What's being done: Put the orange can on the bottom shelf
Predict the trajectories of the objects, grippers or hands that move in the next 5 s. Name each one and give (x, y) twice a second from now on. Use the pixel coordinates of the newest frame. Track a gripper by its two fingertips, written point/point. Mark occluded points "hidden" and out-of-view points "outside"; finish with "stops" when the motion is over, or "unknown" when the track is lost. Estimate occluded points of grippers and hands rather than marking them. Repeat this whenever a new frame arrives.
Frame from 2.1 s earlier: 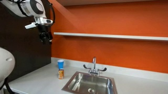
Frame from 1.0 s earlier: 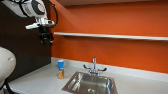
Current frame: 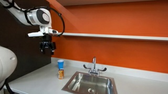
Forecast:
gripper: (53, 54)/(45, 54) (54, 61)/(46, 61) (57, 68)/(49, 67) (58, 73)/(51, 72) (59, 76)/(52, 75) (60, 76)/(54, 74) (62, 75)/(56, 73) (64, 74)/(58, 72) (64, 74)/(58, 72) (64, 74)/(60, 72) (64, 73)/(61, 72)

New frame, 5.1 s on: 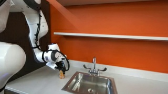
orange can: (62, 73) (62, 72) (61, 70) (59, 65) (55, 58) (51, 50) (49, 41) (50, 32) (53, 26) (56, 23) (60, 24)
gripper: (64, 73)/(61, 72) (64, 73)/(61, 72) (64, 69)/(60, 69) (63, 64)/(58, 64) (58, 57)/(54, 57) (54, 50)/(49, 50) (53, 40)/(48, 40) (53, 31)/(49, 31) (55, 23)/(51, 24) (59, 22)/(55, 23) (62, 23)/(59, 23)

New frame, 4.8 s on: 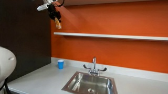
orange can: (58, 23) (62, 25) (66, 27) (67, 28) (68, 28) stops
gripper: (61, 22)/(57, 23) (65, 24)/(62, 24) (69, 26)/(65, 27) (70, 28)/(67, 28) (71, 28)/(67, 28) (71, 28)/(68, 28) (72, 27)/(67, 28) (72, 27)/(67, 27) (71, 25)/(66, 26) (67, 24)/(62, 25) (62, 24)/(57, 25)

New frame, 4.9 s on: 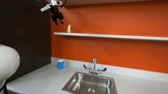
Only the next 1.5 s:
gripper: (63, 24)/(58, 25) (58, 26)/(53, 28) (57, 32)/(51, 34) (57, 39)/(50, 40)

